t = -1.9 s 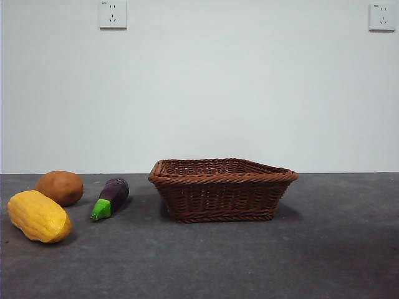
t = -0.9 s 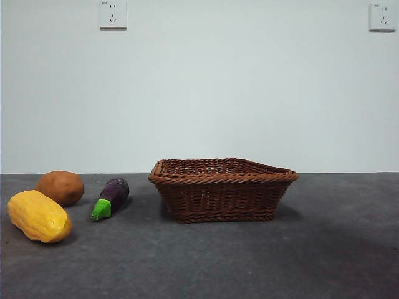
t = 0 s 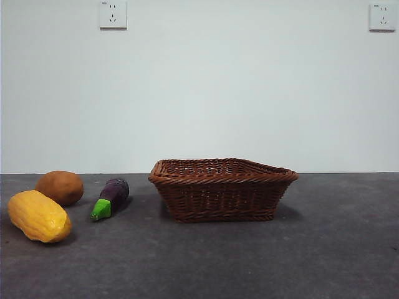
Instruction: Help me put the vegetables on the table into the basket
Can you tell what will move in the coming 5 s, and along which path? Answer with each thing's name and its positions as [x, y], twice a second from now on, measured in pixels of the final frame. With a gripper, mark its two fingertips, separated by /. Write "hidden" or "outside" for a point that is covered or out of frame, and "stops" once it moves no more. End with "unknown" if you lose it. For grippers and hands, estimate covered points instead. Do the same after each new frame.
brown wicker basket: [223, 189] [223, 189] [223, 189] [223, 189] [223, 189] [223, 189] [232, 161] [256, 66] [268, 16] [265, 7] [265, 5]
yellow corn cob: [39, 216] [39, 216] [39, 216] [39, 216] [39, 216] [39, 216] [39, 216] [39, 216] [39, 216] [38, 217] [30, 219]
left gripper: outside outside outside outside outside [0, 22]/[6, 7] [0, 39]/[11, 24] [0, 86]/[27, 70] [0, 170]/[61, 155] [1, 218]/[68, 205] [8, 225]/[53, 217]
right gripper: outside outside outside [268, 46]/[311, 76] [250, 116]/[293, 135] [241, 174]/[271, 180] [252, 149]/[264, 150] outside outside outside outside

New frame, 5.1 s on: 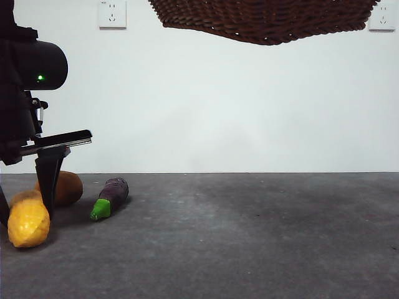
brown wicker basket: [265, 5] [266, 4] [248, 40] [186, 97] [168, 115] [215, 120] [268, 83] [282, 63] [286, 53] [282, 49] [281, 48]
yellow corn cob: [28, 220] [41, 142] hidden [112, 16] [164, 78] hidden hidden hidden hidden hidden hidden
left gripper: [9, 227]/[50, 219] [26, 138]/[64, 138] outside outside [153, 93]/[215, 84] [100, 22]/[139, 22] outside [11, 156]/[74, 148] [18, 171]/[79, 161] [29, 189]/[85, 178] [42, 192]/[83, 186]
right gripper: outside outside outside [204, 100]/[213, 101] [202, 101]/[210, 102] [236, 104]/[245, 105] [284, 66]/[293, 68] [301, 48]/[310, 50] [306, 39]/[315, 41] [303, 35]/[312, 36] [302, 35]/[311, 36]

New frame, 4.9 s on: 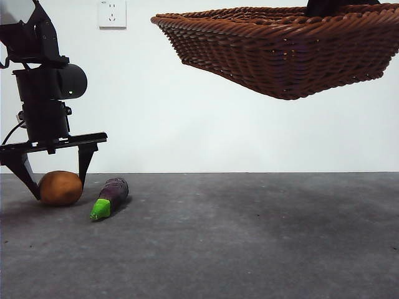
brown wicker basket: [281, 49] [280, 48] [239, 103] [196, 122] [188, 127] [239, 132] [276, 132] [279, 131] [279, 131] [249, 134] [202, 142]
brown potato: [60, 188] [69, 161] hidden hidden [178, 111] [219, 117] [254, 118] [257, 116] [256, 115] [242, 116] hidden
purple eggplant with green stem: [111, 198] [111, 198] [111, 198] [111, 198] [111, 198] [111, 198] [111, 198] [103, 198] [88, 156] [87, 53] [115, 73]
left gripper: [39, 199]/[82, 191] [51, 166]/[90, 164] outside [153, 109]/[187, 106] [148, 105]/[192, 94] [95, 82]/[143, 65] [80, 142]/[129, 129] [90, 192]/[126, 190] [84, 154]/[108, 156] [88, 49]/[105, 52] [118, 73]/[125, 78]
right gripper: [302, 35]/[311, 36] [302, 34]/[310, 35] [263, 92]/[271, 93] [227, 112]/[236, 113] [217, 114]/[226, 115] [257, 120]/[266, 122] [289, 123]/[298, 124] [290, 121]/[299, 123] [290, 121]/[299, 122] [266, 123]/[275, 124] [229, 128]/[238, 129]

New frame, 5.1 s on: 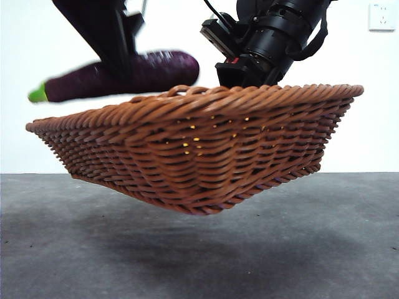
brown wicker basket: [196, 143] [195, 146] [231, 110] [313, 88] [340, 178] [333, 199] [327, 199] stops
brown potato: hidden hidden hidden [293, 73] [322, 162] [317, 182] [307, 183] [304, 183] stops
left gripper: [122, 76]/[127, 81] [159, 131]/[152, 137] outside outside outside outside outside outside outside outside outside
right gripper: [224, 128]/[233, 130] [224, 129]/[233, 130] [254, 103]/[263, 104] [336, 75]/[344, 77] [365, 165]/[373, 167] [358, 189]/[368, 191] [350, 188]/[382, 195] [382, 55]/[395, 71] outside outside outside

